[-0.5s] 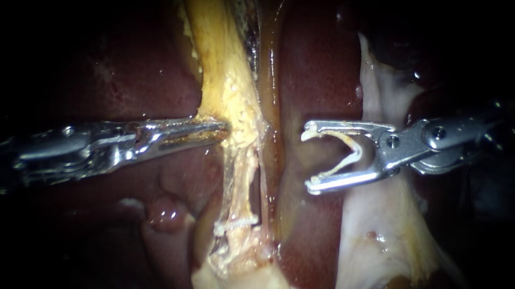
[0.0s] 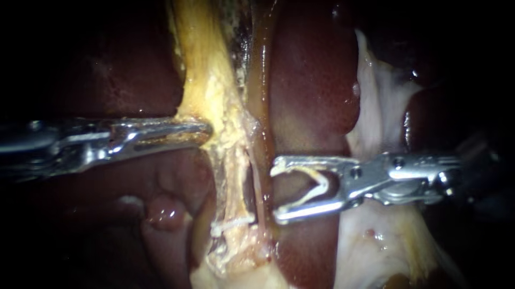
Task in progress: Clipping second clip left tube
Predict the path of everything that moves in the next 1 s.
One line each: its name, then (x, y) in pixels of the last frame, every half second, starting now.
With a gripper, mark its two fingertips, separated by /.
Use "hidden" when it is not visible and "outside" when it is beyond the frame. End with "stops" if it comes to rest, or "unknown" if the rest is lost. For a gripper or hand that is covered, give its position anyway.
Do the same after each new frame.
white surgical clip: (304, 188) (267, 202) (247, 212)
yellow gallbladder with duct: (214, 104) (201, 103) (198, 103)
left gripper: (212, 128)/(209, 137) (197, 130)/(194, 140) (195, 131)/(192, 142)
right gripper: (274, 161)/(275, 218) (242, 179)/(242, 226) (230, 189)/(222, 238)

